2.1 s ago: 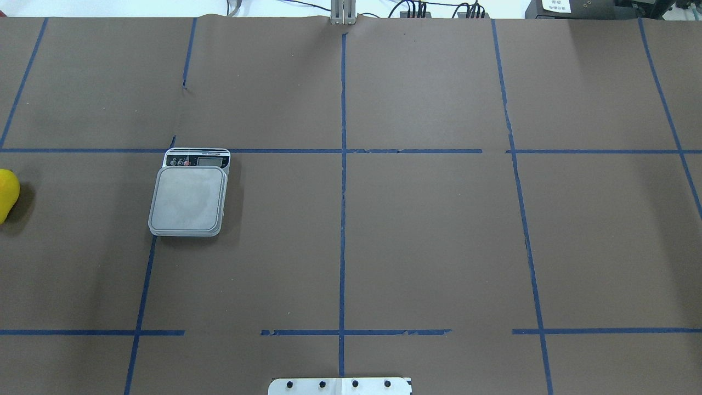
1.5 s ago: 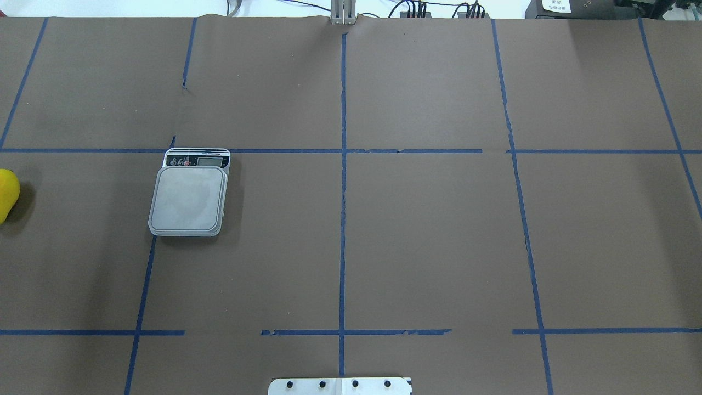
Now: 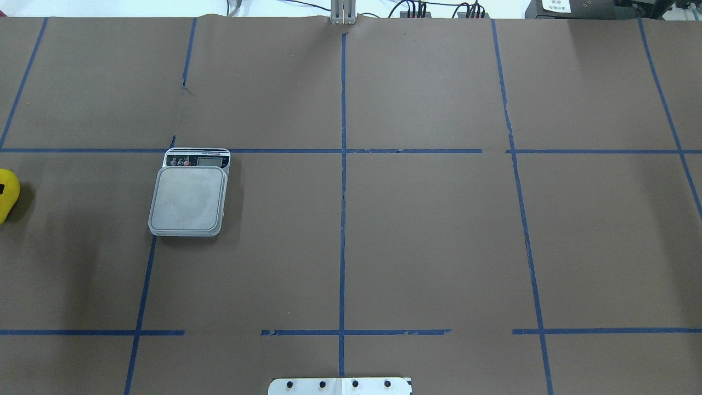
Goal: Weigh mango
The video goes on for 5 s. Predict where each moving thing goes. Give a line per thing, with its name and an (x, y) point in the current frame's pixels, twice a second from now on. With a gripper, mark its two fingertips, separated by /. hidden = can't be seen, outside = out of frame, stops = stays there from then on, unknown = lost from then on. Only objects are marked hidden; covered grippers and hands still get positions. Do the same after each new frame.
yellow mango: (3, 196) (3, 196) (3, 196) (7, 183) (12, 166) (18, 151) (76, 162) (133, 174) (177, 184) (184, 189) (188, 192)
robot's left gripper: outside/(20, 186) outside/(29, 186) (2, 188)/(33, 193) (13, 190)/(34, 193) (22, 184)/(42, 187) (19, 148)/(45, 148) (101, 140)/(128, 137) (153, 168)/(178, 165) (176, 186)/(201, 183) (181, 189)/(205, 186) (173, 188)/(210, 184)

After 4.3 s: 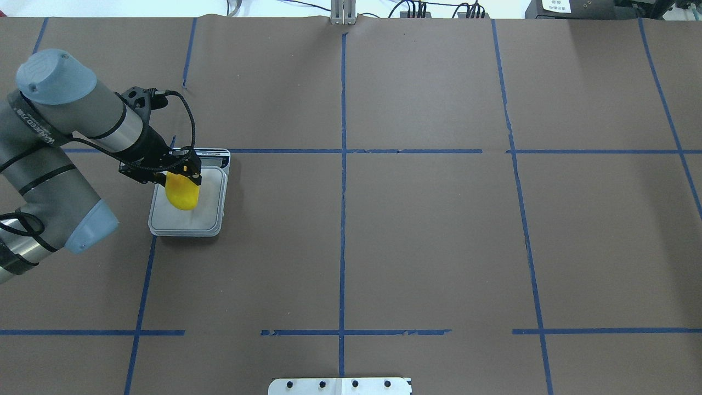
robot's left gripper: (180, 188)/(204, 185) (173, 188)/(209, 184) (170, 182)/(208, 178) (117, 140)/(158, 135) (4, 103)/(44, 115) outside outside outside outside outside outside

